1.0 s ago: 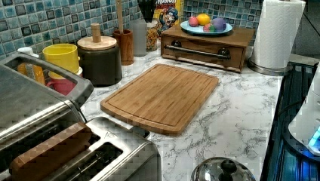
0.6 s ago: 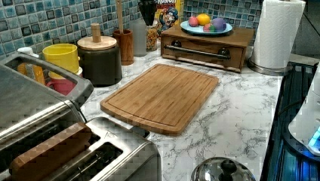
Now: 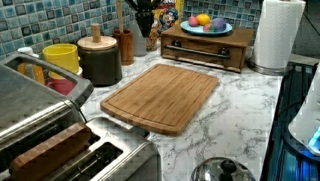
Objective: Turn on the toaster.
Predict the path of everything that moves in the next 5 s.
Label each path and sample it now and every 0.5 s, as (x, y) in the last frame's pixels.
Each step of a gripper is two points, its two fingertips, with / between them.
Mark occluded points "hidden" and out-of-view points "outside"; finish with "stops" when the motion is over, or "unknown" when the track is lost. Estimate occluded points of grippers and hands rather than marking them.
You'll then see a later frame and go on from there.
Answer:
brown bread slice: (53, 154) (53, 154) (53, 154) (53, 154) (53, 154) (53, 154) (53, 154) (53, 154) (53, 155) (55, 163) (55, 169)
black robot gripper: (145, 37)/(147, 37) (140, 46)/(144, 46) (150, 64)/(154, 64) (157, 82)/(161, 81) (152, 100)/(156, 99) (147, 113)/(150, 113) (143, 112)/(147, 112) (136, 116)/(140, 117) (142, 130)/(146, 130) (142, 143)/(145, 142) (140, 152)/(144, 151)

